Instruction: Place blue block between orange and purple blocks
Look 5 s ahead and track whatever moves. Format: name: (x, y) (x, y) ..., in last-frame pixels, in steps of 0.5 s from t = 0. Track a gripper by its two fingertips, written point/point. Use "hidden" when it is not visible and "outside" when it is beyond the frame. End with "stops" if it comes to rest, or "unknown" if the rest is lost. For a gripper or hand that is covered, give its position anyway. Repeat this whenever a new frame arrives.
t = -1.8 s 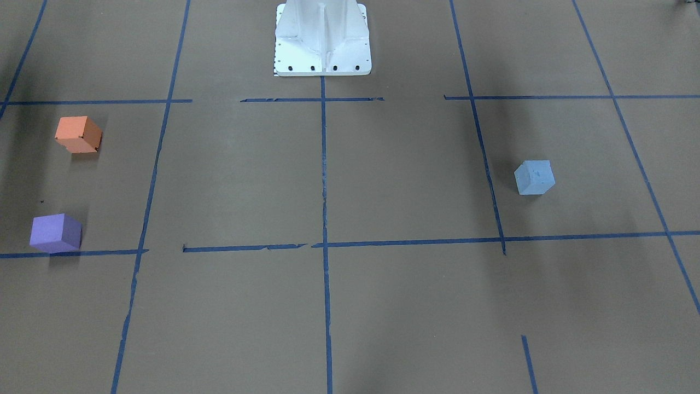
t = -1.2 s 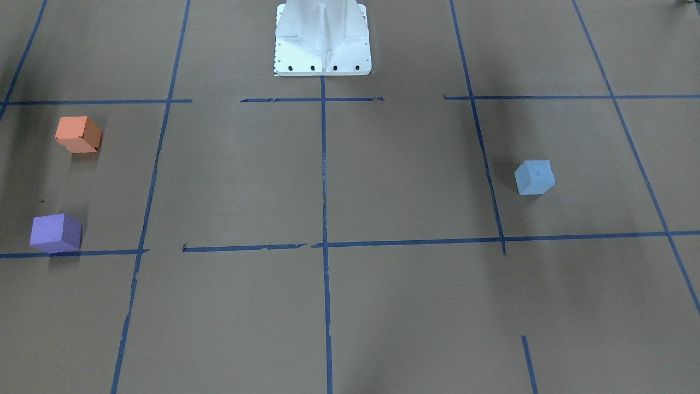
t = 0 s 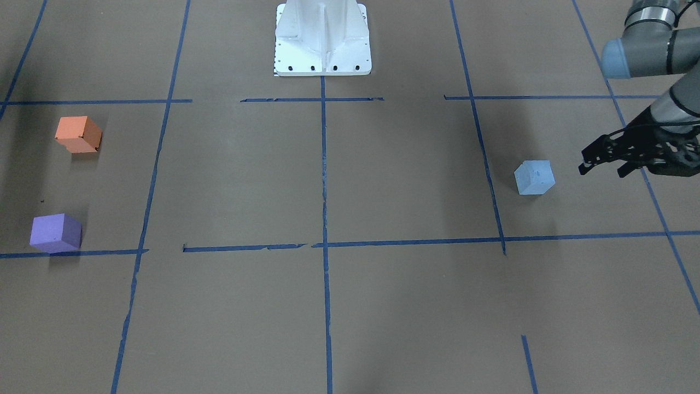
light blue block: (535, 177) (535, 177) (533, 177) (515, 178) (448, 179) (382, 181) (331, 182) stops
robot's left gripper: (619, 175)/(582, 173) (558, 173)/(523, 172) (548, 179)/(514, 179) (536, 182)/(516, 182) (487, 196)/(467, 194) (385, 185)/(365, 185) (340, 182)/(317, 184) (355, 181)/(316, 184) (453, 181)/(409, 180) (653, 183)/(604, 177) outside
robot's right gripper: outside outside outside outside outside outside outside outside outside outside (41, 155)/outside

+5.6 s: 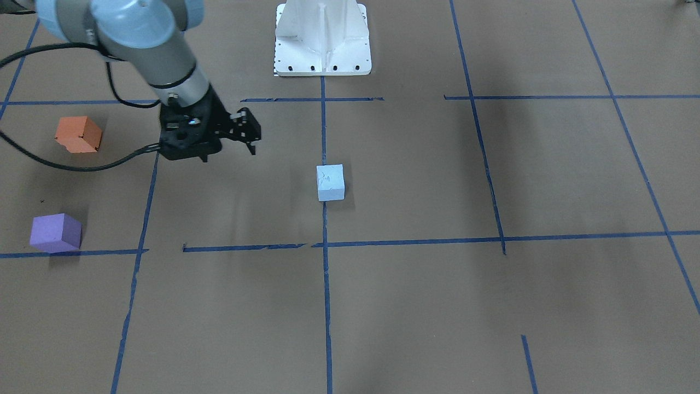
light blue block: (330, 183) (330, 183) (330, 183) (330, 183) (325, 189) (310, 197) (195, 191) (94, 186) (77, 184) (65, 183) (65, 183)
robot's right gripper: (251, 156)/(207, 162) (340, 168)/(298, 171) (347, 176)/(307, 177) (351, 183)/(313, 184) (349, 189)/(315, 190) (325, 204)/(302, 204) (217, 206)/(193, 206) (104, 186)/(79, 188) (76, 180)/(52, 181) (82, 182)/(41, 186) (32, 179)/outside

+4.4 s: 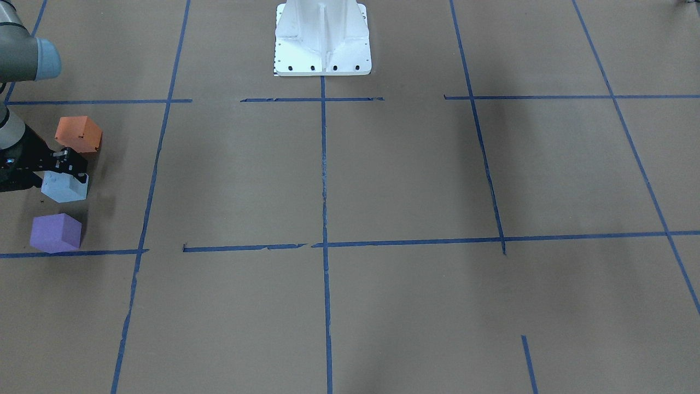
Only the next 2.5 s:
robot's right gripper: (82, 183)/(42, 186) (49, 180)/(6, 184) outside outside stops

